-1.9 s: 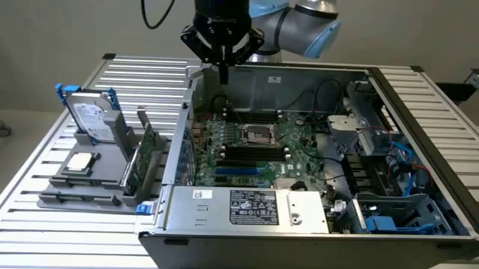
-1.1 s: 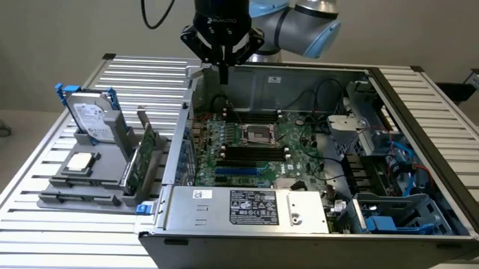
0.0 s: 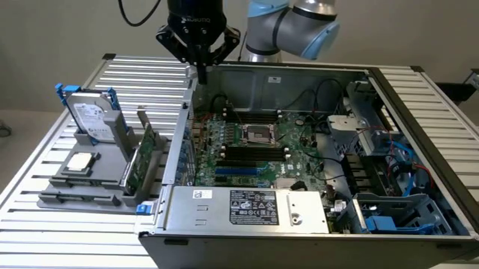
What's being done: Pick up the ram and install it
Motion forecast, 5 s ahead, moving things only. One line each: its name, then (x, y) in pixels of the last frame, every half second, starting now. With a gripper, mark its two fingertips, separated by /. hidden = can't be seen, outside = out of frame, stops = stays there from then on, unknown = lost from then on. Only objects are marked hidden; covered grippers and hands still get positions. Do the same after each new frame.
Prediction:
gripper: (203, 80)/(203, 80) (191, 80)/(190, 80) (178, 80)/(177, 80) (164, 81)/(164, 81) (151, 82)/(151, 82) (137, 84)/(137, 84) (124, 87)/(124, 87) (115, 92)/(114, 92) (105, 98)/(105, 98) (96, 104)/(95, 104) (86, 110)/(85, 110)

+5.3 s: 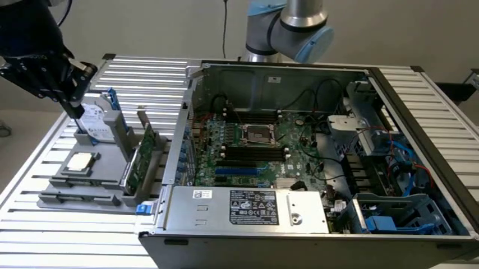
gripper: (79, 114)/(79, 114) (69, 120)/(69, 120) (59, 124)/(59, 124) (59, 124)/(59, 124) (59, 124)/(59, 124) (59, 124)/(59, 124) (59, 125)/(59, 125) (59, 126)/(59, 126) (60, 127)/(59, 127) stops

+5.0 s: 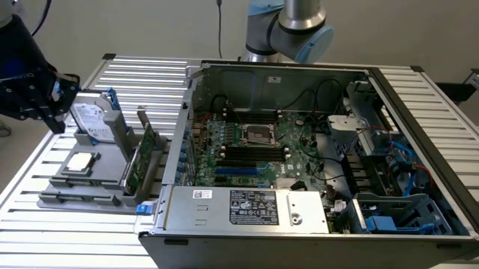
gripper: (60, 130)/(59, 130) (60, 131)/(59, 131) (59, 132)/(59, 132) (59, 134)/(59, 134) (59, 135)/(59, 135) (58, 135)/(58, 136) (58, 136)/(57, 136) (58, 137)/(57, 137) (58, 138)/(58, 138) stops

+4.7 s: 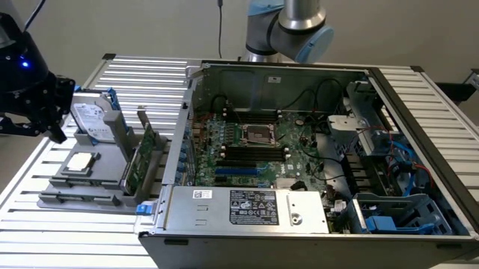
gripper: (58, 140)/(58, 140) (59, 142)/(59, 142) (60, 143)/(59, 143) (60, 145)/(60, 145) (61, 146)/(61, 147) (61, 146)/(59, 149) (64, 145)/(57, 157) (65, 151)/(58, 164) (66, 157)/(59, 170) (67, 163)/(60, 175) (68, 167)/(62, 180)

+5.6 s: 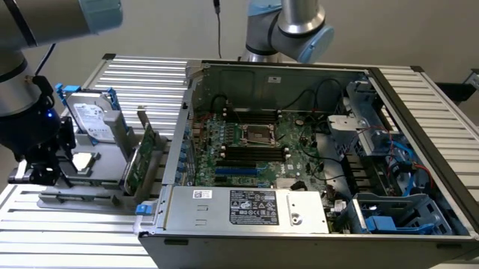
gripper: (70, 174)/(64, 186) (73, 179)/(66, 192) (76, 182)/(70, 195) (78, 185)/(73, 198) (80, 187)/(75, 200) (82, 190)/(77, 203) stops

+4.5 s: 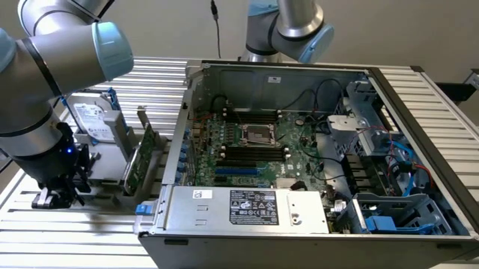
green RAM module: (79, 197) (79, 197) (79, 197) (79, 197) (79, 197) (79, 197) (79, 197) (76, 194) (72, 189) (68, 182) (63, 176)
gripper: (84, 194)/(78, 206) (82, 193)/(76, 206) (81, 194)/(75, 205) (80, 196)/(76, 204) (80, 196)/(76, 204) (79, 198)/(78, 202) (80, 199)/(79, 201) (79, 197)/(78, 199) (74, 191)/(73, 193) (68, 185)/(67, 187) (65, 178)/(63, 180)

